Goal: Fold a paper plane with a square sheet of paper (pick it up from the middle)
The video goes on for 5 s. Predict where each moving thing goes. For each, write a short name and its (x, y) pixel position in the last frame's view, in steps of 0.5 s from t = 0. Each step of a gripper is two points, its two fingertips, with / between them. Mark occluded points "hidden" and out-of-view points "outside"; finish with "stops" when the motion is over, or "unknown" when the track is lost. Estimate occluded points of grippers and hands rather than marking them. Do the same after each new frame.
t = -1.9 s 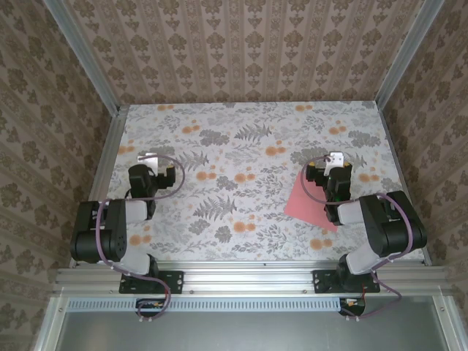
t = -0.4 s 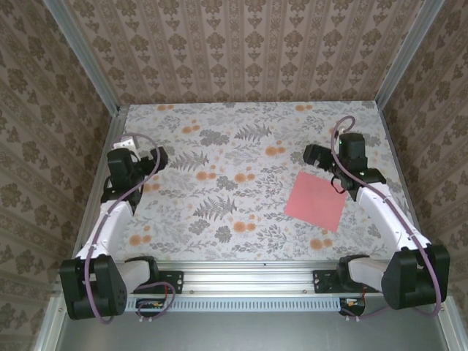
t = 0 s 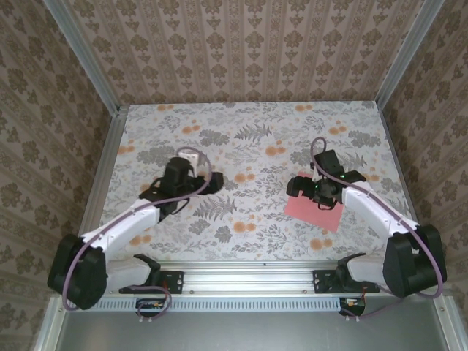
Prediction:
pink square paper sheet: (317, 200) (317, 200) (301, 198) (300, 198) (291, 200) (285, 201) stops
robot's left gripper: (196, 175)/(219, 175) (208, 179)/(231, 182) (200, 176)/(224, 175) (201, 176)/(224, 176) (200, 176)/(223, 176) (198, 175)/(221, 174) (190, 175)/(214, 173) stops
robot's right gripper: (291, 191)/(314, 198) (287, 204)/(311, 208) (261, 208)/(284, 206) (273, 186)/(297, 187) (255, 200)/(276, 196) (265, 190)/(288, 186) (270, 196)/(294, 192) (267, 199)/(291, 195) (268, 203)/(291, 199) (267, 204)/(290, 200) (268, 200)/(292, 197)

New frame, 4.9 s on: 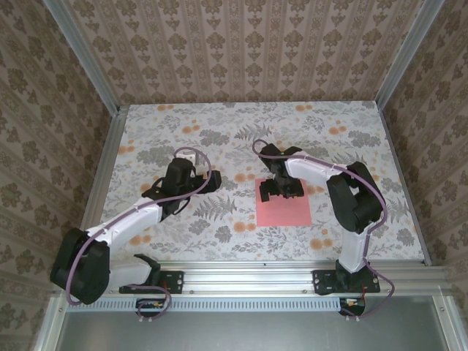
pink square paper sheet: (282, 202) (282, 201) (275, 198) (268, 195) (264, 193) (273, 198) (282, 202) (287, 203) (284, 204) (276, 203) (273, 203)
robot's left gripper: (192, 177)/(216, 175) (193, 178)/(217, 176) (195, 176)/(218, 174) (195, 175)/(218, 173) (198, 172)/(221, 171) (211, 170)/(234, 171) (224, 168)/(245, 170) (237, 170)/(253, 173) (241, 172)/(256, 175) (238, 171)/(255, 173) (238, 170)/(254, 172)
robot's right gripper: (268, 200)/(292, 197) (268, 201)/(290, 199) (270, 199)/(284, 198) (254, 191)/(265, 193) (262, 190)/(270, 195) (272, 194)/(285, 200) (283, 198)/(302, 203) (292, 200)/(307, 204) (288, 203)/(300, 207) (274, 197)/(283, 200) (275, 198)/(287, 202)

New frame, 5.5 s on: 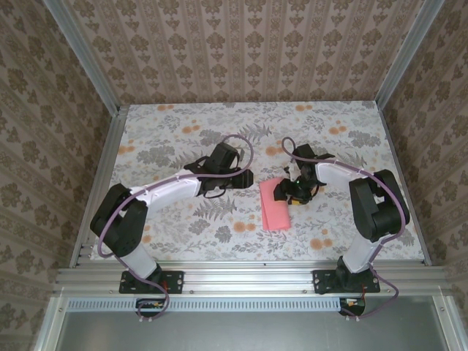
robot's left gripper: (240, 179)/(250, 179) (243, 183)/(252, 183) (245, 187)/(253, 186) (245, 187)/(253, 186) (245, 185)/(254, 185) (246, 186)/(254, 185) (247, 187)/(255, 186) (248, 186)/(255, 185) (243, 183)/(250, 183) stops

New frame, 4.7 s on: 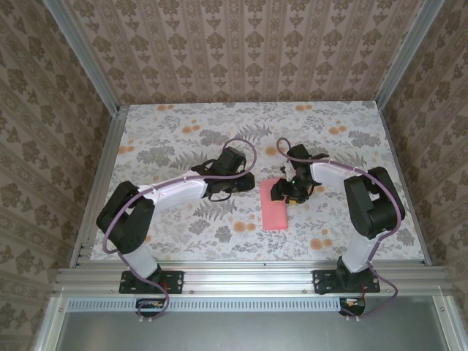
robot's left gripper: (244, 184)/(251, 183) (245, 184)/(251, 183) (247, 187)/(253, 186) (261, 196)/(261, 196) (263, 201)/(263, 201) stops
robot's right gripper: (273, 201)/(286, 202) (273, 201)/(286, 203) (274, 201)/(287, 203) (274, 201)/(287, 203) (274, 201)/(287, 203) (274, 201)/(287, 203) (273, 198)/(289, 200) (274, 195)/(278, 197) (275, 203)/(278, 205) (275, 204)/(280, 206) (278, 211)/(281, 212)

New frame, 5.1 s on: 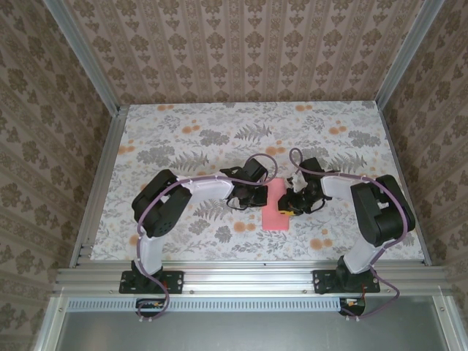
robot's right gripper: (278, 211)/(281, 213) (278, 212)/(282, 213) (280, 217)/(284, 219) (281, 224)/(285, 226) (282, 229)/(285, 231) (278, 207)/(281, 209) (276, 205)/(279, 207) (277, 197)/(281, 200) (277, 194)/(281, 196) (278, 193)/(281, 195) (279, 185)/(283, 188)

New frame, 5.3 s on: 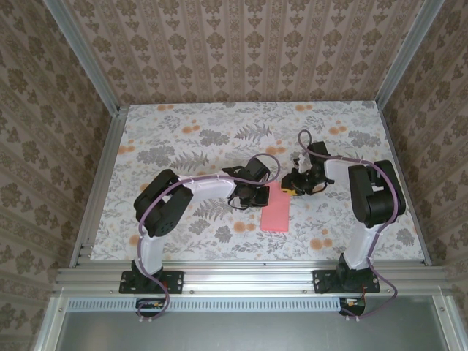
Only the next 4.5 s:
robot's right gripper: (280, 188)/(284, 191) (281, 181)/(285, 184) (282, 183)/(285, 185) (283, 183)/(286, 185) (285, 175)/(288, 177) (284, 184)/(287, 186) (284, 182)/(287, 185) (285, 184)/(288, 187) (285, 192)/(288, 195) (283, 202)/(286, 205)

